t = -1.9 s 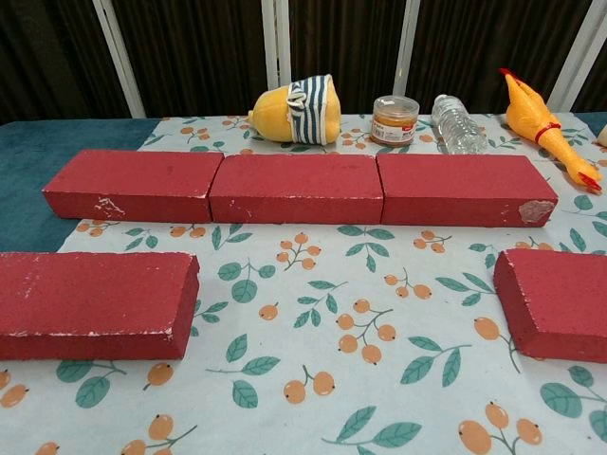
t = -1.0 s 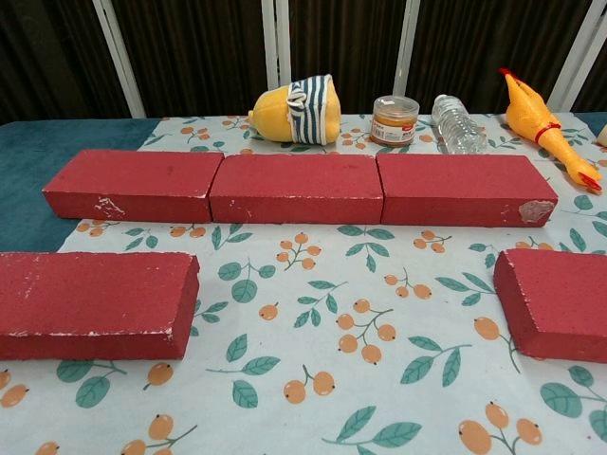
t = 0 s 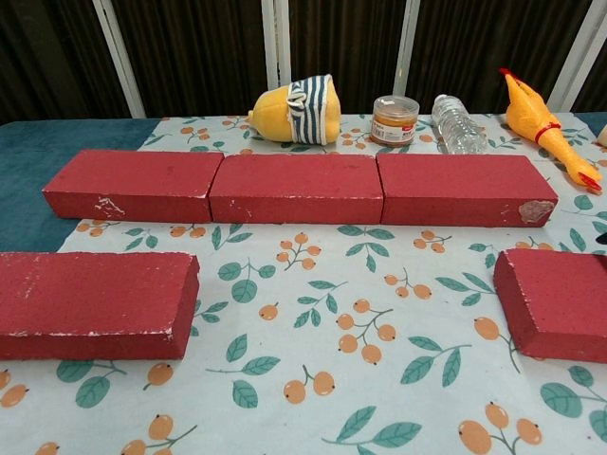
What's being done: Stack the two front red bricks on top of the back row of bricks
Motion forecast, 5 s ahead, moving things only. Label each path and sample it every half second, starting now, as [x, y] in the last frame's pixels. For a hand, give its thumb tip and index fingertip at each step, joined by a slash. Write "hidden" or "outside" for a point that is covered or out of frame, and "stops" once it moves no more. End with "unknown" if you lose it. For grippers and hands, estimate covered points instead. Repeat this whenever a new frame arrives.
red brick: [593, 305] [593, 305] [587, 290] [570, 237] [513, 148] [415, 132] [385, 144] [389, 149] [396, 154] [396, 157] [397, 159]
right robot hand: [605, 346]/[597, 240] [605, 346]/[588, 244] [605, 332]/[579, 235] [596, 278]/[552, 187] [530, 179]/[481, 104] [420, 154]/[388, 98] [389, 164]/[362, 112] [393, 170]/[367, 118] [401, 174]/[374, 122] [400, 178]/[375, 126] [401, 181]/[377, 128]

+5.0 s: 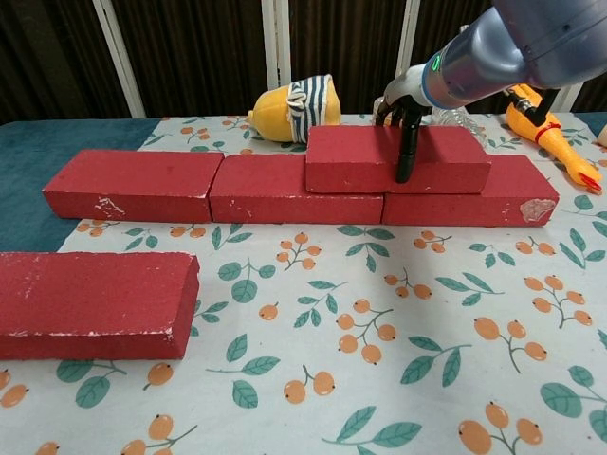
red brick: [74, 305] [74, 305] [74, 305] [74, 305] [74, 305] [74, 305] [74, 305] [74, 305] [74, 305] [77, 302] [74, 266]
right robot hand: [401, 181]/[377, 128] [400, 184]/[375, 127] [397, 181]/[373, 124] [401, 159]/[371, 97] outside outside outside outside outside outside outside
left robot hand: outside outside outside outside outside outside [0, 284]/[15, 181] [10, 318]/[61, 210] [46, 351]/[114, 244] [66, 350]/[132, 245] [67, 311]/[128, 214]

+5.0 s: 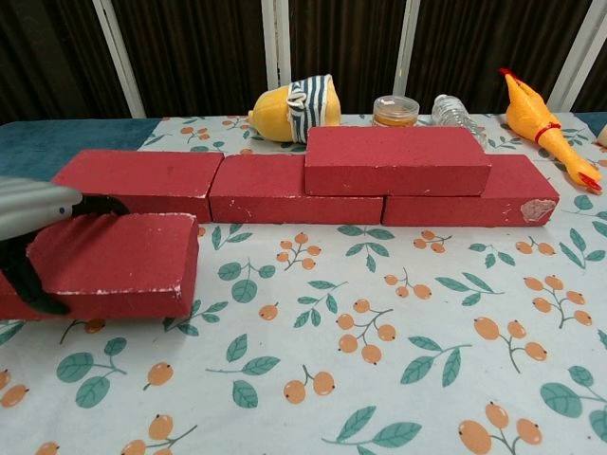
red brick: [74, 266] [107, 154] [132, 106] [160, 118] [183, 136] [197, 145] [204, 152] [209, 154] [213, 154] [218, 155] [221, 157]
left robot hand: [67, 311]/[128, 214] [102, 188]/[157, 111] [130, 134]/[177, 69] [158, 144]/[201, 83] [180, 161]/[222, 101] [194, 170]/[236, 111] [202, 176]/[243, 118] [208, 178]/[248, 119] [212, 179]/[252, 121] [217, 179]/[255, 121] [220, 182]/[258, 124]

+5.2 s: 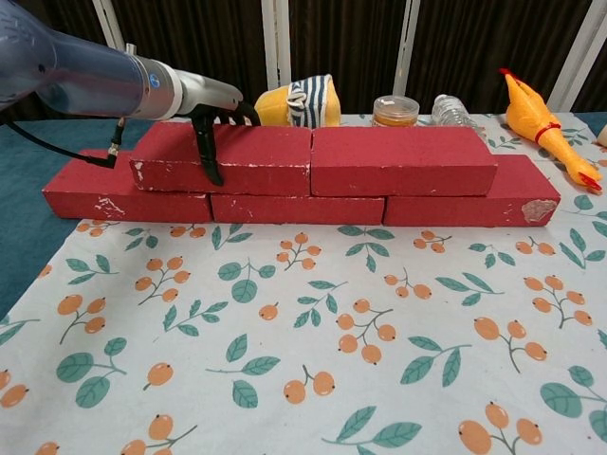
red brick: [403, 162] [403, 162] [403, 162] [406, 162] [410, 163] [411, 163] [411, 163] stops
robot's left hand: [237, 163] [237, 163] [235, 154] [239, 152] [245, 155] [246, 154] [247, 148] [250, 148] stops

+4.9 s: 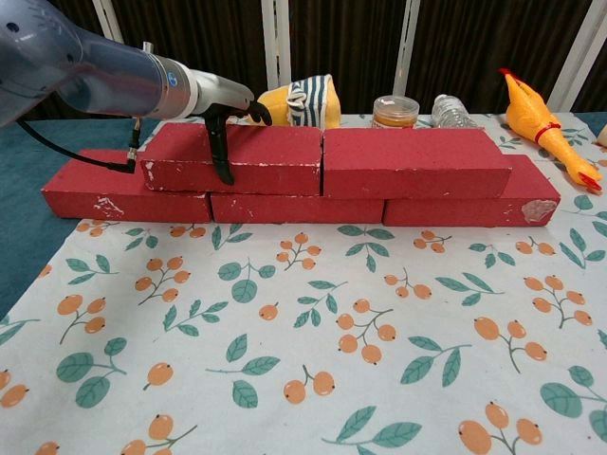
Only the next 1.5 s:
left robot hand: [231, 183]/[270, 124] [230, 177]/[271, 118] [193, 123]/[236, 45] [97, 137]/[133, 45]

